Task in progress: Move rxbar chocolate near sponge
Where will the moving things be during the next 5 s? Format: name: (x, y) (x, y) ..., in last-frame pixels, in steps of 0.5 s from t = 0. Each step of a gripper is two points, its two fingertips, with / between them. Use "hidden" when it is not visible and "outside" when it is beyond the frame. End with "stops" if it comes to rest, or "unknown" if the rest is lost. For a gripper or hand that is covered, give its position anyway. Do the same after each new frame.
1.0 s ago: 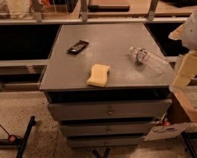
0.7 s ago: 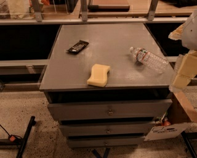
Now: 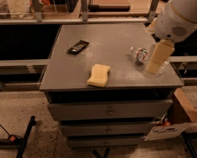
robot gripper with yellow fingers: (148, 76)/(146, 31) (115, 62)/(119, 26) (99, 55)/(106, 24) (93, 51)/(101, 24) (87, 48)/(95, 25) (82, 47)/(91, 27) (77, 46)/(86, 29) (74, 46)/(83, 32) (74, 50)/(81, 36) (75, 54)/(81, 40) (74, 56)/(80, 42)

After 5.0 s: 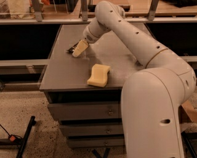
black rxbar chocolate bar: (78, 47) (76, 47) (75, 47) (79, 43) (83, 38) (87, 35) (91, 31) (94, 37) (98, 44) (85, 59) (73, 68)
yellow sponge: (99, 75) (99, 75) (99, 75) (99, 75) (99, 75) (99, 75) (99, 75) (99, 75) (99, 75) (100, 75) (102, 77)
robot gripper with yellow fingers: (74, 56)/(80, 42) (73, 56)/(76, 46) (73, 54)/(75, 49) (78, 49)/(80, 44) (84, 44)/(84, 38) (89, 40)/(89, 34) (94, 37)/(93, 30) (98, 43)/(97, 32) (104, 50)/(99, 35) (98, 47)/(96, 42) (93, 51)/(91, 45)

